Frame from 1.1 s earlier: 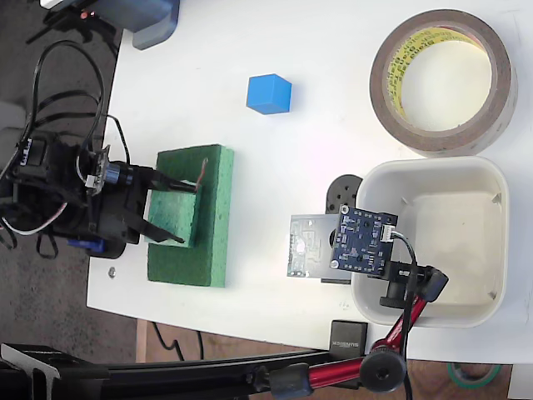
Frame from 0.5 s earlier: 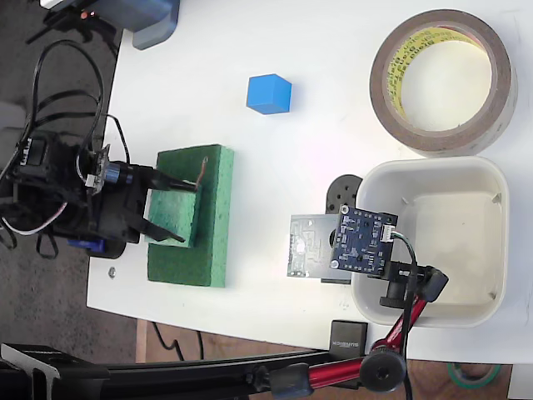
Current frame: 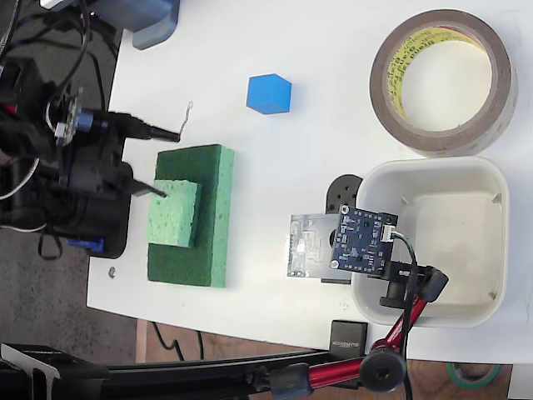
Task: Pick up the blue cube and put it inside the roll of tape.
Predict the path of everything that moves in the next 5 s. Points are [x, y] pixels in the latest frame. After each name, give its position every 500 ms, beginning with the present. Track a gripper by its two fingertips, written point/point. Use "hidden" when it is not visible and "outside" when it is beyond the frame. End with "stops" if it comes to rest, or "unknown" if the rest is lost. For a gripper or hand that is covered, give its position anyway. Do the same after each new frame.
blue cube: [269, 94] [269, 94] [269, 94] [269, 94] [270, 93] [283, 83] [362, 60] [408, 64] [433, 69] [458, 80] [466, 83]
black robot gripper: [180, 138]/[167, 195] [227, 95]/[214, 148] [269, 68]/[257, 117] [277, 69]/[266, 117] [282, 73]/[273, 117] [295, 61]/[290, 103] [370, 35]/[376, 84] [414, 39]/[423, 87] [389, 52]/[394, 105] [307, 81]/[303, 141] [243, 125]/[234, 185]

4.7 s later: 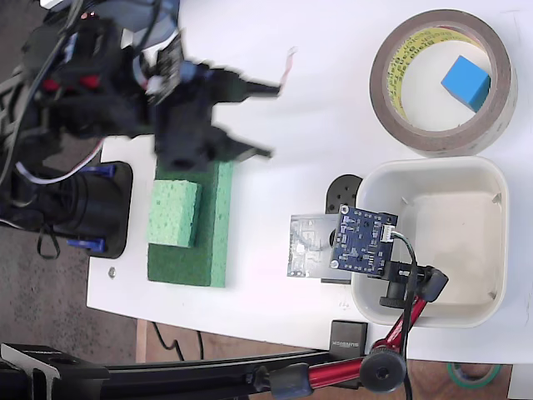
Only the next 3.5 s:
black robot gripper: [280, 90]/[272, 153] [224, 143]/[215, 200] [193, 177]/[182, 231] [197, 182]/[185, 236] stops

